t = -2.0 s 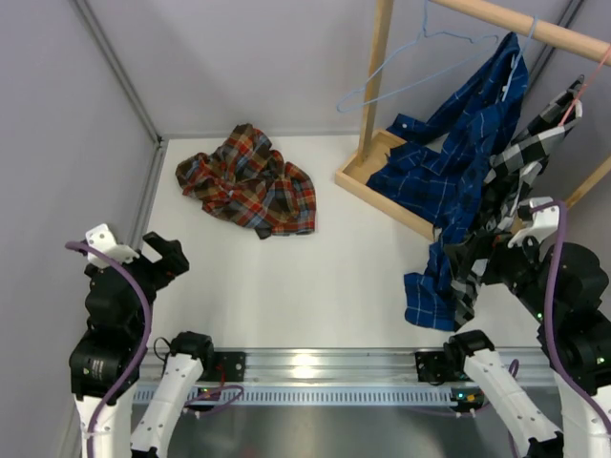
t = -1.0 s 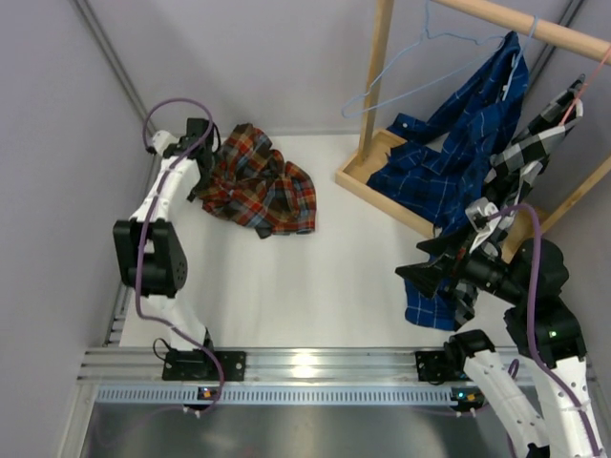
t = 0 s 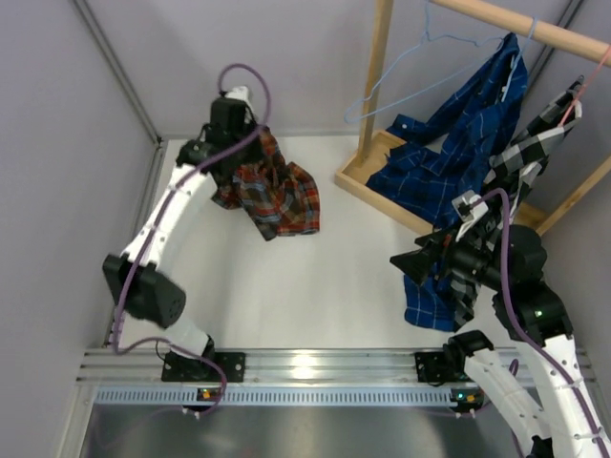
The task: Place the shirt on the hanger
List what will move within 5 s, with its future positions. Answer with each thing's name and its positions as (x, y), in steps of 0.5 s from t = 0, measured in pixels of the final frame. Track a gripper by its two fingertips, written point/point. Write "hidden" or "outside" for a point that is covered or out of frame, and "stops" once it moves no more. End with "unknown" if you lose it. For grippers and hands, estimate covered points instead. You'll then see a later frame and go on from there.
red plaid shirt: (264, 186) (310, 255) (307, 259) (304, 259) (301, 257) (293, 251) (249, 199) (282, 303) (292, 299) (296, 297) (282, 281)
robot's left gripper: (260, 151)/(262, 151) (285, 244)/(286, 245) (274, 245)/(276, 245) (263, 244)/(265, 243) (254, 239)/(255, 239) (241, 234)/(243, 234) (180, 137)/(181, 138) (287, 246)/(289, 246) (266, 273)/(296, 271) (278, 308)/(287, 308) (213, 198)/(213, 198)
robot's right gripper: (391, 256)/(414, 239) (359, 260)/(376, 243) (305, 288)/(322, 274) (286, 291)/(297, 284) (282, 300)/(293, 293) (287, 274)/(287, 274) (337, 103)/(339, 102) (342, 237)/(342, 236) (379, 224)/(380, 224) (382, 221)/(383, 221) (370, 228)/(371, 228)

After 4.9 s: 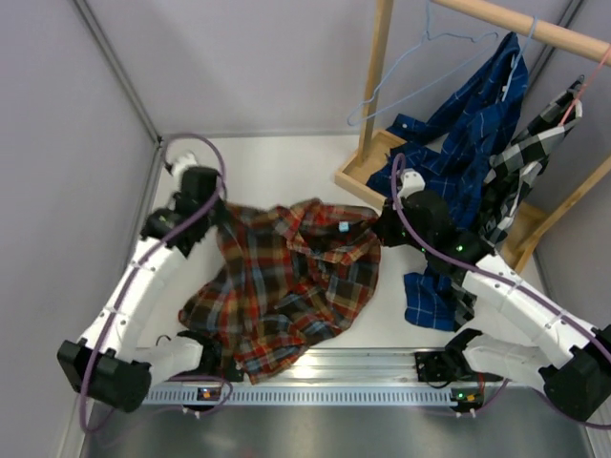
light blue wire hanger: (424, 66) (420, 61) (423, 65) (421, 61) (423, 65) (423, 66) (420, 61) (431, 76) (440, 75) stops
robot's left gripper: (221, 211)/(221, 211) (231, 161)/(256, 156) (289, 208)/(317, 214) (295, 225)/(312, 229) (301, 217)/(301, 217) (293, 227)/(293, 227) (296, 236)/(296, 236) (295, 243)/(295, 243) (297, 245)/(297, 245) stops
robot's right gripper: (372, 226)/(373, 226) (348, 237)/(348, 237) (348, 237)/(349, 237) (347, 231)/(348, 231) (348, 232)/(353, 231) (355, 136)/(393, 139) (365, 78)/(403, 86) (417, 97)/(439, 101) (427, 112)/(432, 113) (431, 108)/(440, 108) (439, 108)/(440, 108)

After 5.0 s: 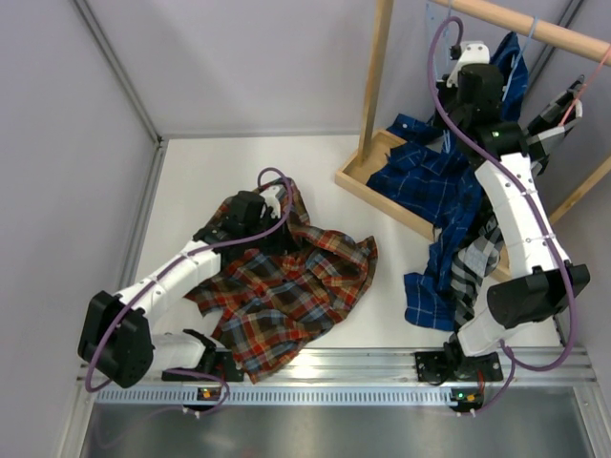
light blue wire hanger: (441, 73) (435, 76) (449, 76) (450, 76) (448, 78) (456, 69) (456, 71) (444, 148) (410, 209) (400, 226) (396, 231)
robot's left gripper: (298, 249)/(298, 249) (299, 249)/(299, 249) (299, 250)/(299, 250) (299, 251)/(300, 251) (296, 249)/(296, 249) (296, 250)/(296, 250) (292, 246)/(292, 246) (289, 219)/(289, 219) (295, 199)/(295, 199) (304, 203)/(304, 203) (310, 199)/(310, 199)
robot's right gripper: (438, 108)/(440, 108) (435, 104)/(451, 103) (444, 104)/(453, 104) (450, 104)/(455, 104) (445, 102)/(446, 102) (451, 74)/(452, 74) (454, 70)/(455, 70) (446, 148)/(447, 148) (419, 222)/(420, 222) (407, 238)/(407, 237) (405, 240)/(405, 239)

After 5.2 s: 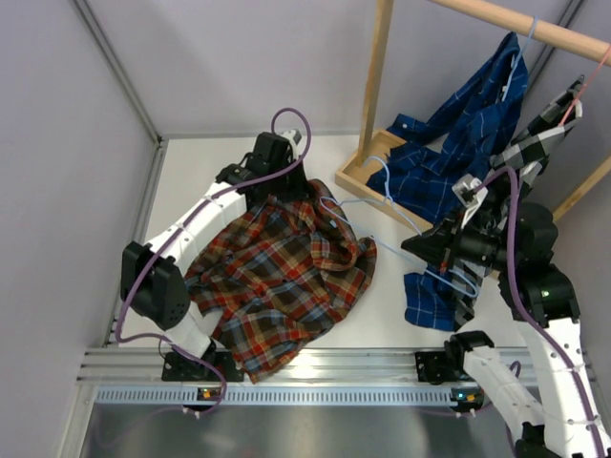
light blue wire hanger: (394, 232) (368, 235) (356, 220) (344, 220) (340, 221) (345, 220) (355, 230) (357, 237) (349, 235) (340, 227) (322, 216)
robot's left gripper: (313, 197)/(313, 197) (313, 199)/(313, 199) (313, 202)/(314, 202) (328, 210)/(328, 210) (310, 205)/(327, 213) (264, 162)/(299, 189) (306, 166)/(313, 200) (325, 189)/(319, 226) (328, 205)/(324, 228) (325, 225)/(325, 226) (299, 207)/(300, 207)
robot's right gripper: (401, 243)/(401, 242) (370, 244)/(370, 243) (356, 218)/(356, 218) (340, 226)/(341, 226) (340, 232)/(340, 232) (341, 222)/(342, 221) (359, 237)/(359, 236) (356, 246)/(357, 245) (353, 247)/(353, 246) (350, 248)/(350, 247) (385, 238)/(405, 217)

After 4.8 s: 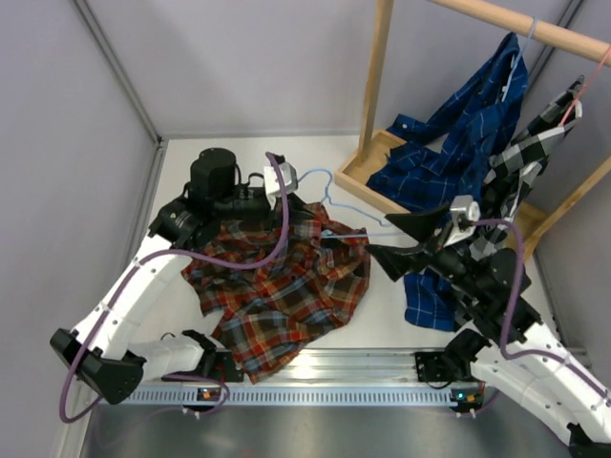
red plaid shirt: (277, 281) (279, 284) (278, 282) (278, 282) (281, 286) (284, 282) (284, 271) (284, 256) (296, 259) (334, 291) (335, 288)
light blue wire hanger: (330, 218) (304, 212) (302, 208) (302, 209) (301, 227) (292, 223) (294, 207) (298, 182) (327, 195) (362, 255) (375, 247)
robot's left gripper: (314, 212)/(314, 213) (289, 215)/(289, 215) (291, 210)/(291, 210) (290, 211)/(291, 212) (284, 239)/(284, 240) (278, 235)/(279, 235) (281, 242)/(281, 243) (281, 199)/(282, 199) (321, 199)/(321, 200) (344, 248)/(344, 249) (332, 193)/(345, 220)
robot's right gripper: (367, 243)/(385, 215) (348, 242)/(361, 244) (331, 254)/(336, 256) (341, 251)/(342, 251) (369, 209)/(369, 209) (364, 179)/(365, 179) (350, 161)/(351, 161) (347, 188)/(348, 188) (365, 211)/(385, 197) (339, 223)/(345, 207) (355, 207)/(356, 206)

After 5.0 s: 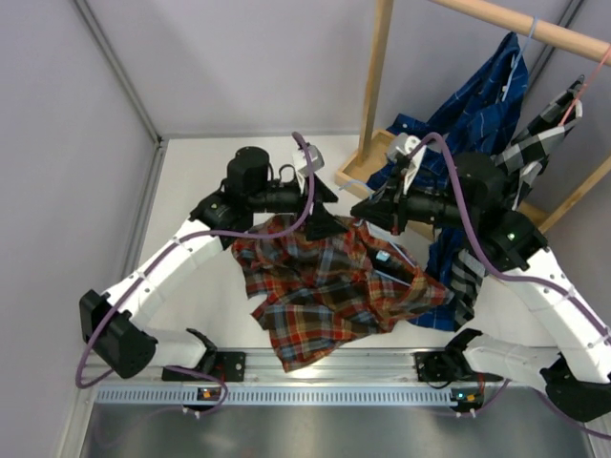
red plaid shirt: (334, 289) (341, 272) (348, 272) (350, 271) (349, 270) (346, 270) (349, 268) (349, 269) (351, 286) (353, 293) (353, 294)
light blue wire hanger: (374, 248) (384, 229) (393, 221) (396, 214) (395, 212) (389, 211) (395, 205) (396, 211) (398, 242) (389, 247) (388, 246)
robot's left gripper: (337, 199)/(347, 226) (257, 181)/(290, 191) (268, 172)/(268, 172) (247, 183)/(265, 178) (322, 159)/(347, 183) (358, 191)/(358, 192) (359, 201)/(359, 201) (326, 165)/(357, 188) (345, 190)/(346, 223) (360, 227)/(356, 242) (357, 231)/(357, 232)
robot's right gripper: (351, 210)/(351, 209) (383, 186)/(383, 185) (397, 189)/(398, 188) (400, 185)/(401, 185) (402, 182)/(402, 181) (392, 183)/(393, 182) (390, 168)/(391, 168) (402, 173)/(403, 173) (390, 210)/(390, 209) (373, 214)/(373, 213) (388, 211)/(406, 189)

